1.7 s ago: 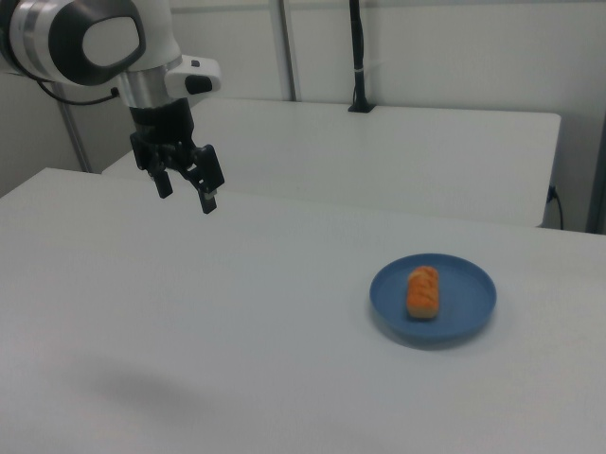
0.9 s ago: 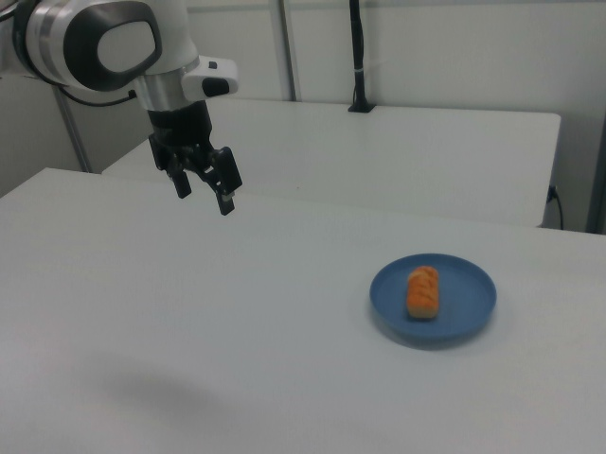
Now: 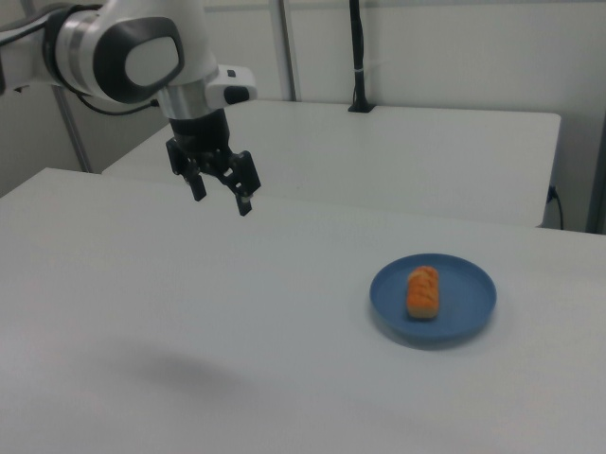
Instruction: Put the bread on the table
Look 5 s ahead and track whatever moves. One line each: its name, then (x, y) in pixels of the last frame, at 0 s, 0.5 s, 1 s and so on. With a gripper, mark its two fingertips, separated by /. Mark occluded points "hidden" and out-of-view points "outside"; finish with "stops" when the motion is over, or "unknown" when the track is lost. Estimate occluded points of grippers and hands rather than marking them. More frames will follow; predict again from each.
golden bread loaf: (423, 292) (423, 292) (423, 292) (423, 292) (423, 292) (423, 292) (425, 285) (428, 274) (404, 250) (343, 211) (255, 202)
gripper: (248, 212)/(207, 199) (375, 237)/(330, 227) (446, 270)/(400, 259) (449, 294)/(406, 285) (441, 291)/(398, 285) (444, 292)/(402, 288) (441, 296)/(415, 294) (433, 292)/(427, 291) (439, 243)/(432, 242) (380, 205)/(373, 204) (269, 190)/(264, 189)

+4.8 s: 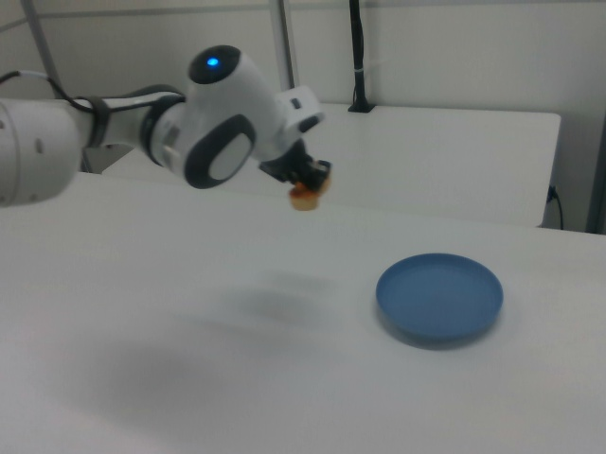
golden bread loaf: (310, 189) (187, 219) (64, 248) hidden hidden (1, 302) (2, 303) stops
gripper: (318, 191)/(312, 190) (201, 199)/(196, 197) (69, 238)/(65, 237) outside outside outside outside outside outside outside (5, 284)/outside

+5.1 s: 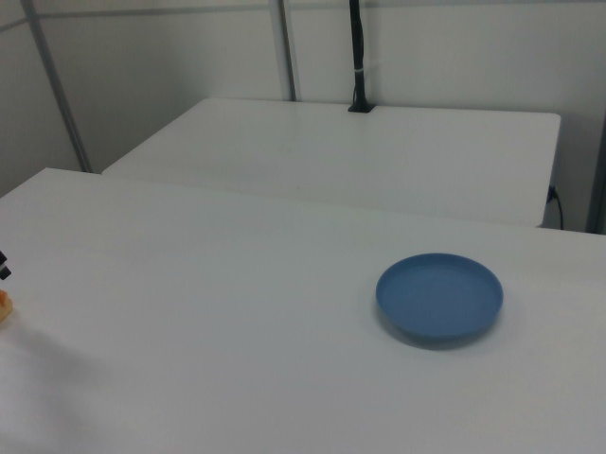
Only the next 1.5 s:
gripper: (6, 273)/outside (22, 234)/outside (103, 193)/(69, 186) (176, 192)/(139, 184)

